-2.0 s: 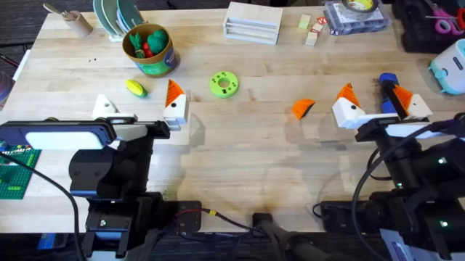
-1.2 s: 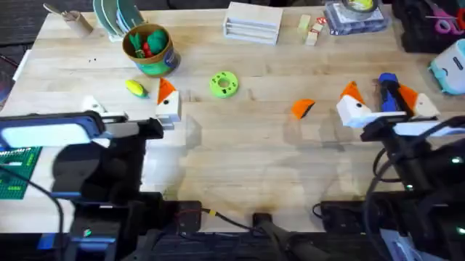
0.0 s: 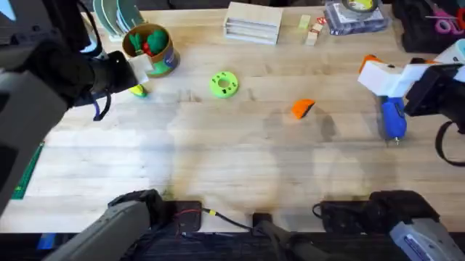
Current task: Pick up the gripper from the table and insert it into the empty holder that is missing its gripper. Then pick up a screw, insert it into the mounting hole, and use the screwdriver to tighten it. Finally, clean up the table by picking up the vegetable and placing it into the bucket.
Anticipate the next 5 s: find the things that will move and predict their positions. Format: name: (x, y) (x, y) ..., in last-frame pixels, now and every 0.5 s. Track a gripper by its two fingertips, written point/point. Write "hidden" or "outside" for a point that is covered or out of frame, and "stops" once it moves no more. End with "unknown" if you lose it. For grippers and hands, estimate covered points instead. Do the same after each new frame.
left gripper: (94, 81)/(149, 64) (104, 94)/(154, 77) (124, 84)/(135, 80) (91, 67)/(153, 48) (30, 50)/(130, 15) (29, 49)/(132, 14) (44, 52)/(144, 24) (82, 59)/(172, 48) (113, 75)/(189, 70) (127, 81)/(197, 80) (144, 89)/(209, 95)

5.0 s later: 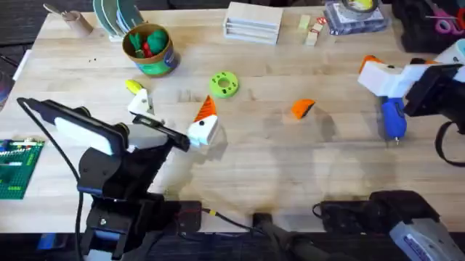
left gripper: (144, 89)/(209, 95) (146, 88)/(212, 97) (152, 88)/(217, 102) (169, 92)/(229, 119) (186, 96)/(241, 137) (196, 99)/(248, 148) (201, 103)/(250, 155) stops
right gripper: (369, 56)/(421, 61) (369, 56)/(421, 61) (369, 56)/(421, 61) (369, 56)/(421, 61) (369, 56)/(421, 61) (349, 70)/(396, 73) (317, 92)/(353, 92) (300, 105)/(332, 102) (295, 110)/(325, 105) (299, 109)/(314, 106) (303, 105)/(310, 104)

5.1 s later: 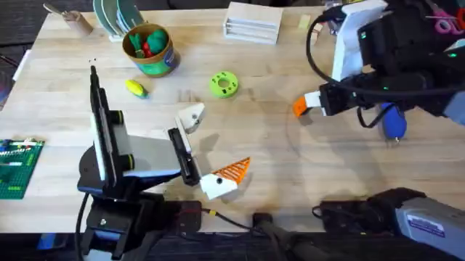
orange gripper finger: (303, 105) (291, 86) (246, 100) (222, 111) (217, 108) (209, 107) (203, 108) (196, 110) (199, 113) (206, 116) (206, 116)
left gripper: (203, 104)/(251, 157) (203, 104)/(251, 157) (203, 104)/(251, 157) (203, 104)/(250, 156) (199, 101)/(248, 150) (194, 99)/(246, 144) (191, 98)/(244, 140) (188, 97)/(242, 136) (203, 103)/(244, 141) (227, 112)/(248, 151) (227, 112)/(248, 151)
right gripper: (303, 104)/(310, 104) (295, 81)/(300, 85) (253, 91)/(256, 97) (229, 99)/(233, 106) (223, 95)/(228, 104) (215, 94)/(219, 102) (206, 95)/(212, 104) (198, 97)/(204, 105) (197, 98)/(207, 109) (209, 83)/(224, 99) (223, 60)/(241, 73)

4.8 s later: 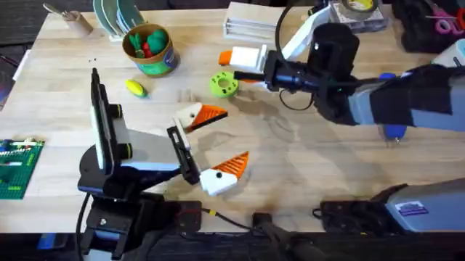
right gripper: (219, 60)/(236, 77) (228, 59)/(249, 67) (229, 66)/(254, 66) (220, 85)/(247, 77) (217, 94)/(240, 83) (218, 95)/(233, 86) (220, 94)/(231, 86) (220, 92)/(230, 85) (217, 91)/(227, 84) (218, 92)/(226, 86) (220, 89)/(224, 86)

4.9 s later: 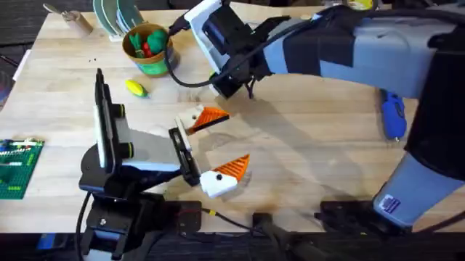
right gripper: (219, 89)/(224, 86) (220, 88)/(223, 86) (217, 83)/(220, 81) (220, 62)/(223, 59) (213, 67)/(216, 65) (199, 90)/(203, 87) (189, 109)/(192, 106) (190, 111)/(194, 109) (192, 114)/(196, 112) (193, 117)/(197, 114) (194, 118)/(198, 116)

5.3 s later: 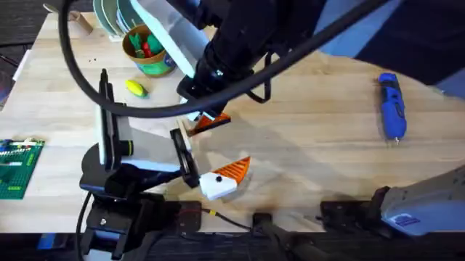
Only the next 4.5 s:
orange gripper finger: (209, 120) (209, 121) (209, 120) (209, 120) (209, 120) (213, 126) (218, 137) stops
small black screw: (196, 119) hidden hidden (195, 118) (195, 118) (198, 125) (203, 137) stops
left gripper: (231, 118)/(251, 157) (232, 119)/(251, 157) (231, 118)/(250, 156) (231, 117)/(250, 156) (231, 117)/(250, 156) (234, 123)/(246, 148) (238, 133)/(240, 136) stops
right gripper: (195, 119)/(198, 117) (194, 122)/(203, 116) (197, 104)/(219, 93) (217, 65)/(253, 52) outside outside outside outside (438, 64)/(462, 73) (441, 68)/(463, 76)

